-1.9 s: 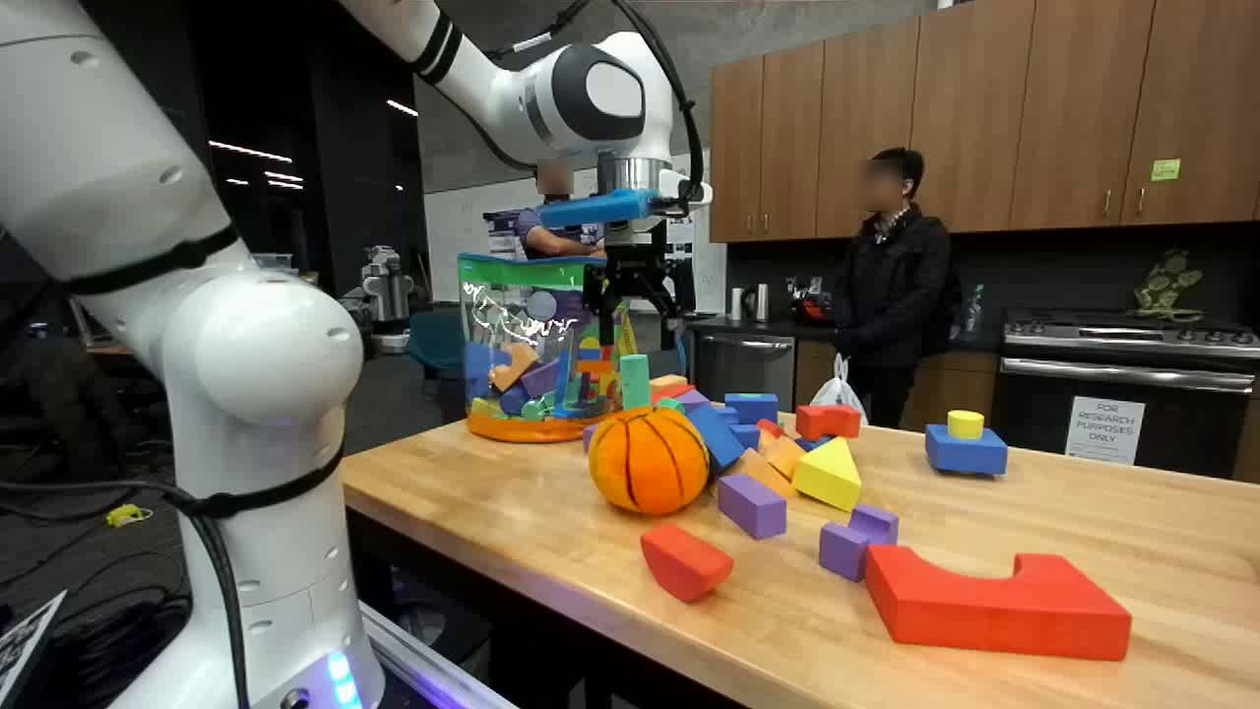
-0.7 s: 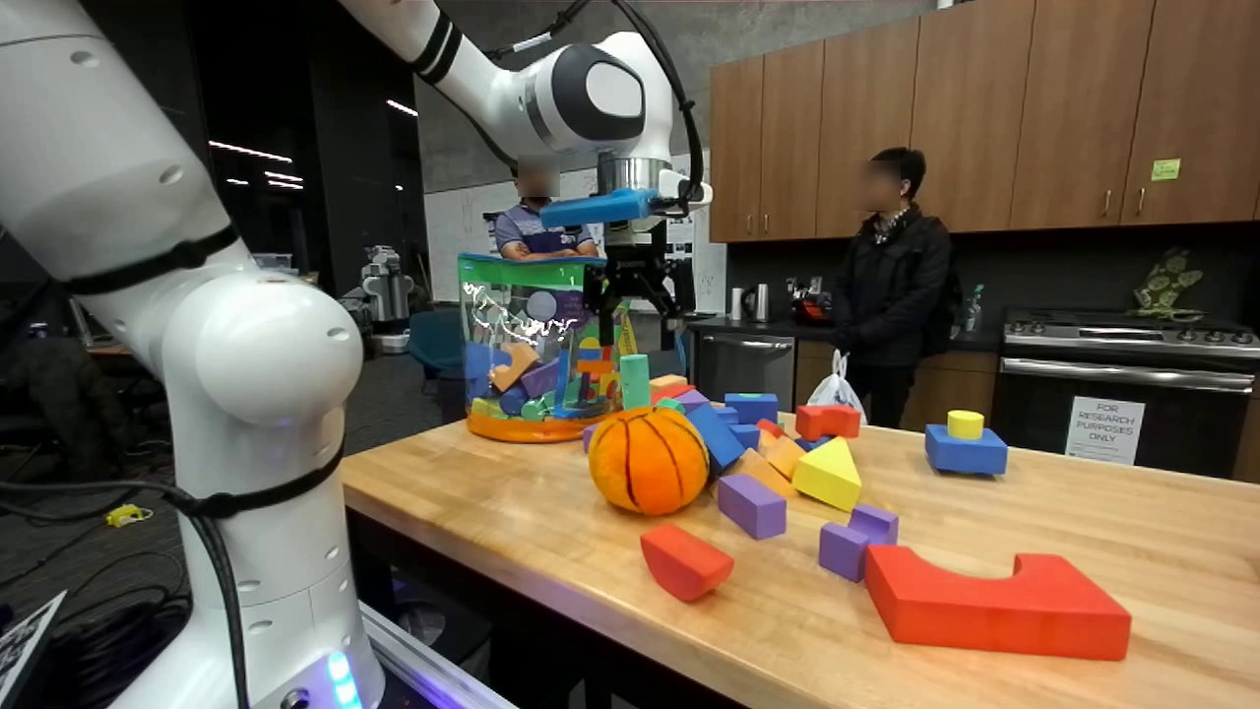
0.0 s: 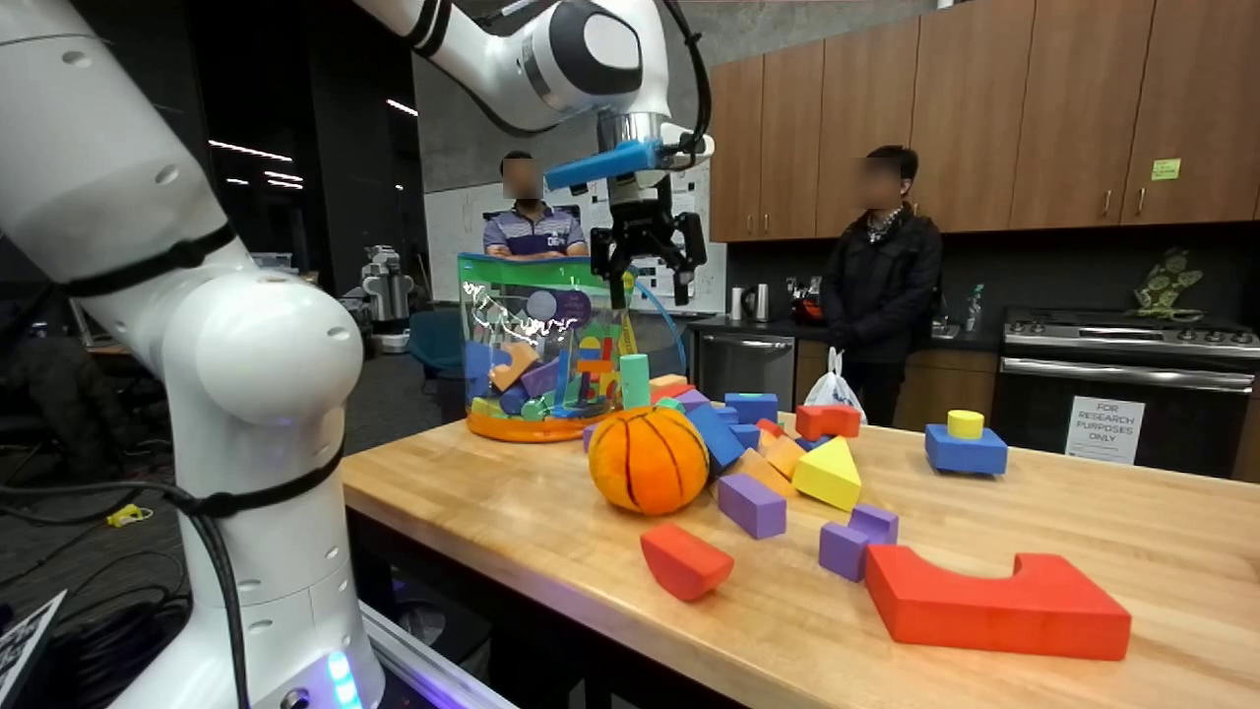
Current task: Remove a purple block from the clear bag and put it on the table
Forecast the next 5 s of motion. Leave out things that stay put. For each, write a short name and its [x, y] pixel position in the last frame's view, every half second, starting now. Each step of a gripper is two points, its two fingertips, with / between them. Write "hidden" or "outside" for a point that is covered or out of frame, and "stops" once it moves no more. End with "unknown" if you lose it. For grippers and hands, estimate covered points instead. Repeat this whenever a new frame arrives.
gripper: [680, 310]/[622, 313] [705, 191]/[645, 215] [674, 132]/[620, 165] [616, 136]/[571, 171] [586, 182]/[544, 210] [588, 221]/[546, 246] [591, 219]/[549, 244] [591, 207]/[552, 234] [582, 246]/[542, 269] [569, 270]/[526, 288] [554, 288]/[510, 301]

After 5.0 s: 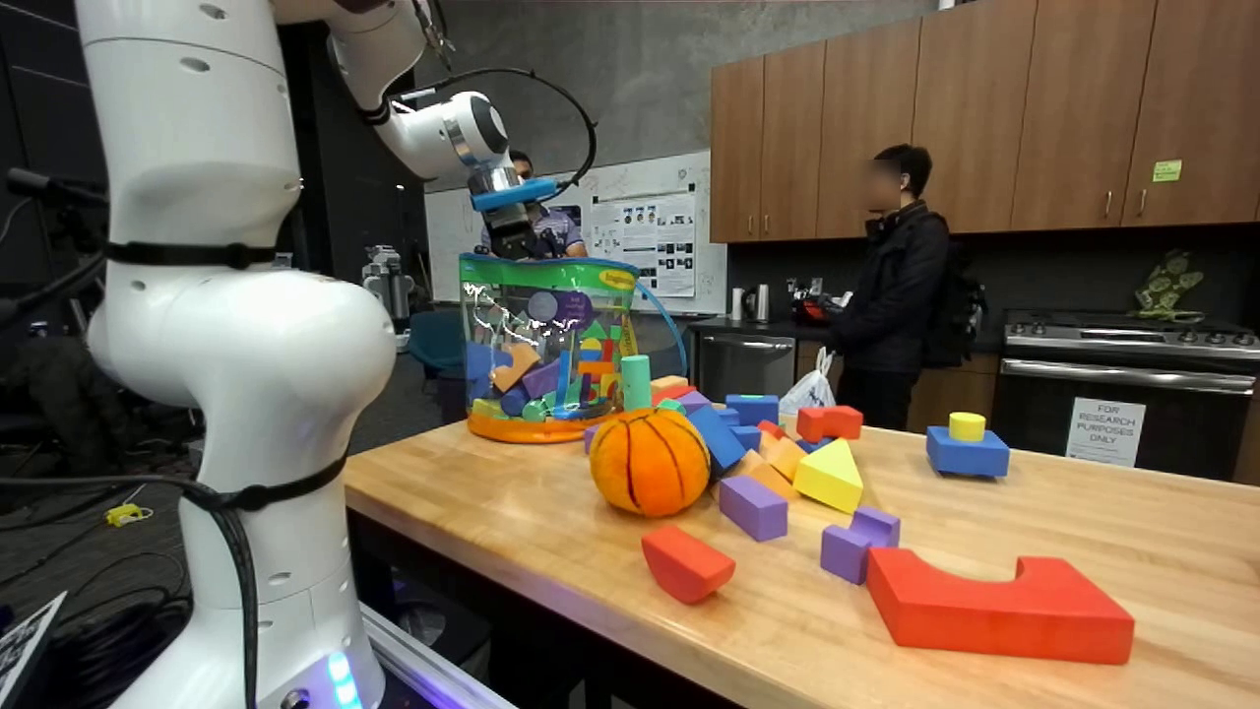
gripper: [554, 288]/[510, 301] [577, 272]/[535, 291] [586, 273]/[545, 294] [585, 279]/[543, 299] [584, 315]/[541, 331] [580, 349]/[536, 360] [583, 357]/[537, 364] [594, 361]/[550, 365] [593, 358]/[550, 364] [591, 359]/[548, 365] [591, 373]/[548, 377]

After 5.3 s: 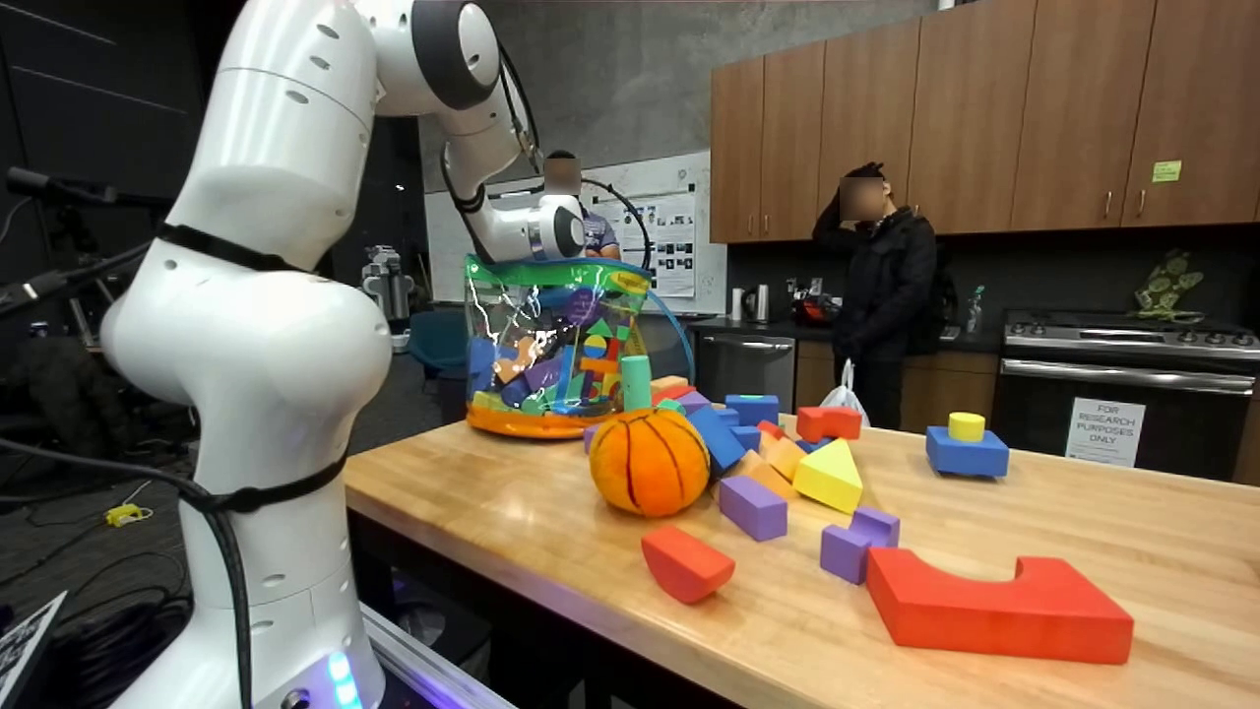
gripper: [598, 376]/[556, 380] [595, 383]/[558, 385] [582, 382]/[569, 383] [592, 368]/[592, 368] [599, 346]/[598, 346] [603, 345]/[591, 348] [607, 348]/[586, 353] [614, 362]/[573, 372] [608, 376]/[567, 383] [589, 381]/[547, 383] [588, 382]/[547, 384]

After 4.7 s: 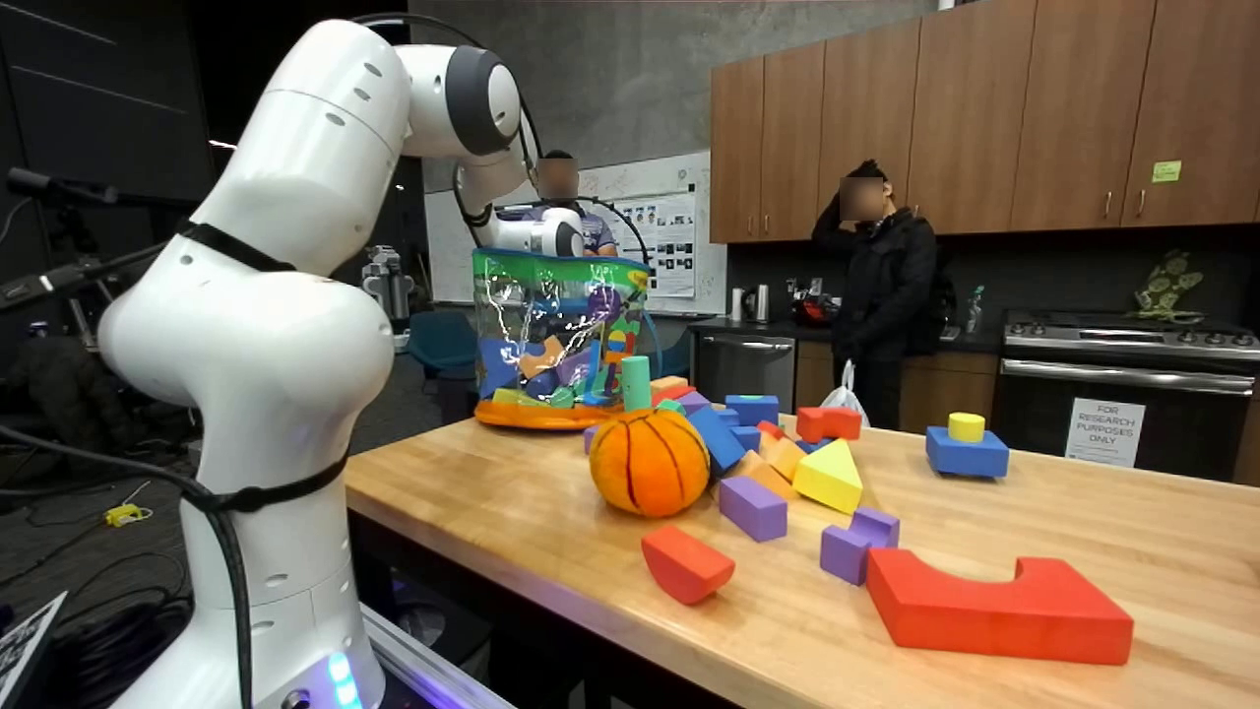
purple block: hidden hidden hidden hidden hidden hidden [583, 325] [582, 299] [595, 265] [618, 243] [649, 246]
gripper: [588, 382]/[547, 384] [589, 381]/[548, 384] [593, 380]/[553, 384] [589, 382]/[564, 386] [589, 381]/[573, 384] [591, 372]/[580, 375] [592, 350]/[581, 354] [596, 307]/[585, 312] [611, 263]/[601, 270] [629, 233]/[619, 240] [660, 232]/[650, 239]

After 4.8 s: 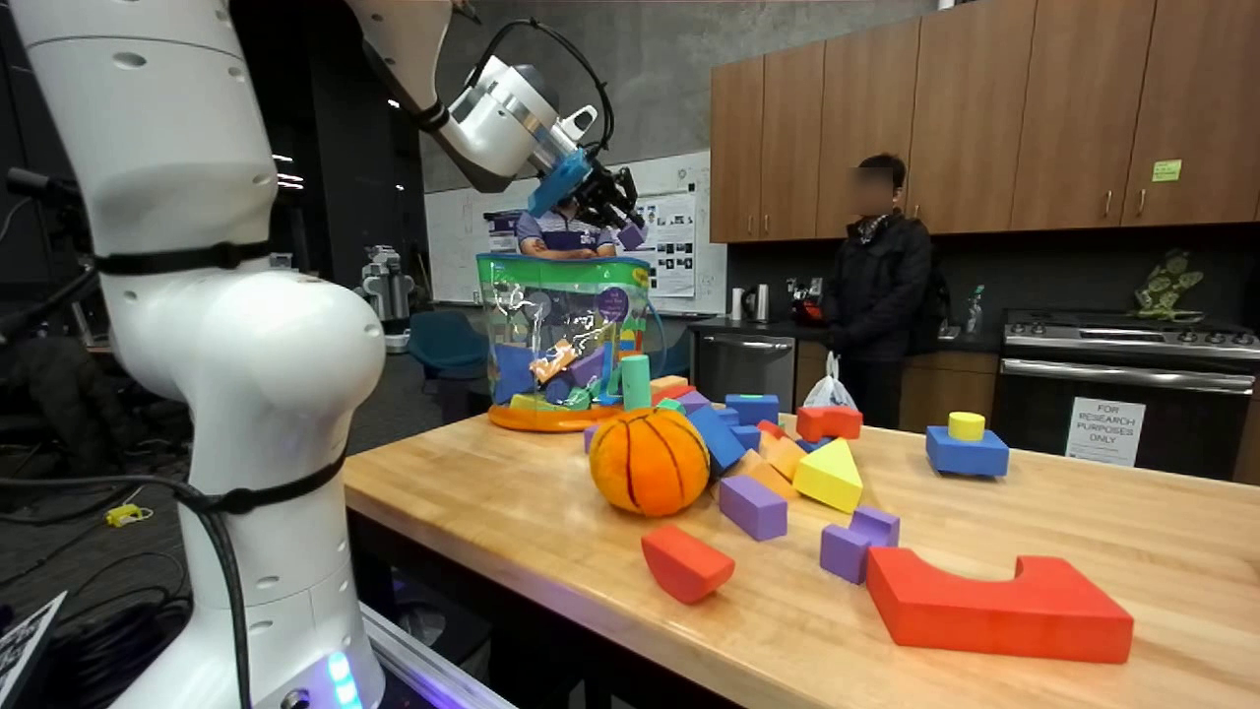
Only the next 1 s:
purple block: [630, 234] [678, 264] [712, 301]
gripper: [644, 226]/[634, 233] [690, 253]/[680, 260] [730, 295]/[718, 300]

